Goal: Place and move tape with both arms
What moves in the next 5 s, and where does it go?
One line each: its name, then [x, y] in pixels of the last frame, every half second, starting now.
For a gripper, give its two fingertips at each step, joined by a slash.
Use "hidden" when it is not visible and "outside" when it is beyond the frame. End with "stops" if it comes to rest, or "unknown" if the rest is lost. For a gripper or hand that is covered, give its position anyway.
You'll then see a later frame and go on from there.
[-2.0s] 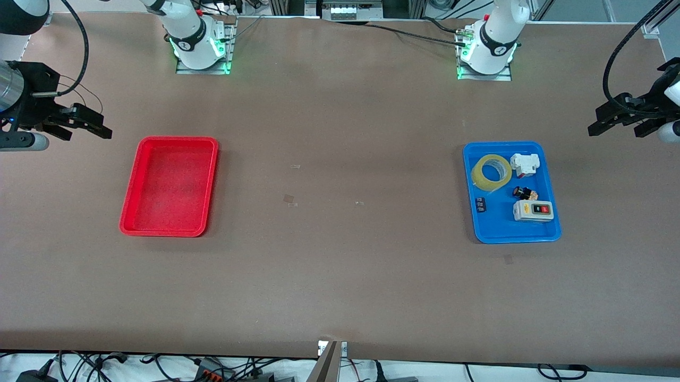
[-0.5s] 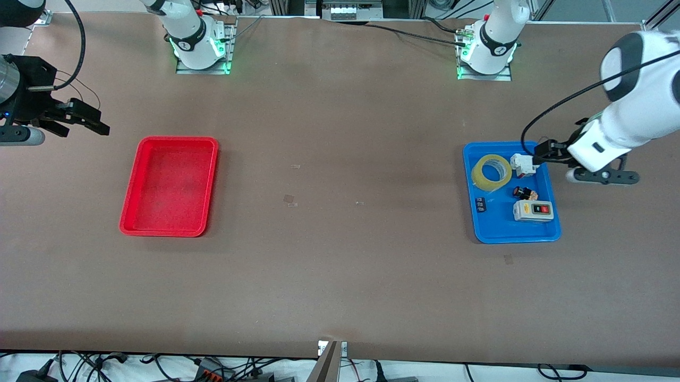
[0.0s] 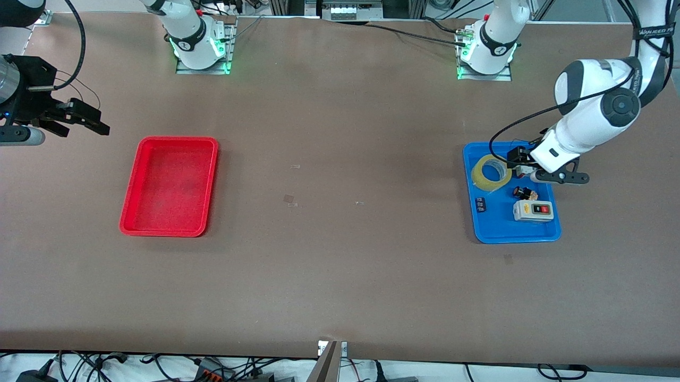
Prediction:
yellow tape roll: [492, 173] [492, 173] [492, 173] [493, 174] [466, 182] [406, 186] [351, 183] [331, 180] stops
robot's left gripper: [511, 165]/[542, 167] [499, 169]/[528, 170] [493, 170]/[517, 170] [504, 170]/[511, 170] [487, 177]/[494, 176] [417, 182]/[423, 179] [355, 171]/[361, 168] [334, 173]/[345, 166] [345, 179]/[370, 163] [422, 182]/[451, 166] [473, 163]/[506, 152]
robot's right gripper: [61, 130]/[101, 129] [61, 130]/[101, 129] [61, 130]/[101, 129] [61, 130]/[101, 129] [63, 130]/[103, 130] [64, 131]/[104, 130] [67, 133]/[107, 132] [69, 136]/[108, 135] [75, 143]/[113, 142] [125, 153]/[162, 147] [215, 181]/[248, 176]

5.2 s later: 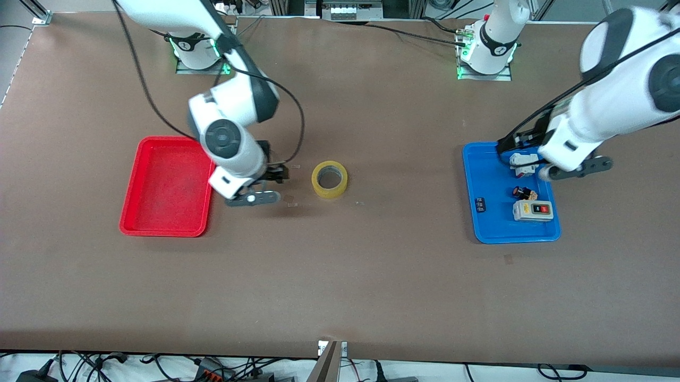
yellow tape roll: [329, 179] [329, 179] [329, 179] [327, 185] [282, 198] [211, 198] [172, 182] stops
robot's left gripper: [500, 149]/[535, 142] [555, 136]/[595, 140] [594, 133]/[642, 141] [602, 133]/[650, 140] [609, 126]/[656, 133] [600, 126]/[645, 133] [595, 127]/[639, 131] stops
robot's right gripper: [247, 182]/[278, 179] [293, 177]/[321, 178] [298, 177]/[326, 178] [310, 181]/[317, 182] [273, 197]/[280, 198] [174, 194]/[181, 195] [152, 181]/[158, 182] [150, 179]/[157, 180] [138, 179]/[161, 181] [69, 164]/[108, 166] [50, 164]/[91, 166]

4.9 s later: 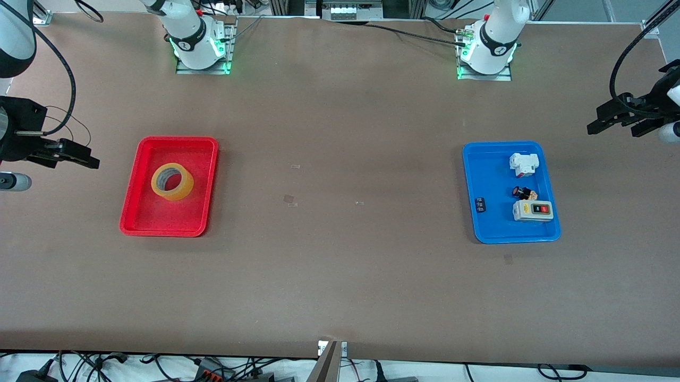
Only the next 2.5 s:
robot's right gripper: [50, 161]/[91, 163] [57, 176]/[98, 177] [61, 175]/[101, 175] [59, 140]/[100, 140] [55, 137]/[96, 137] [52, 137]/[92, 137]

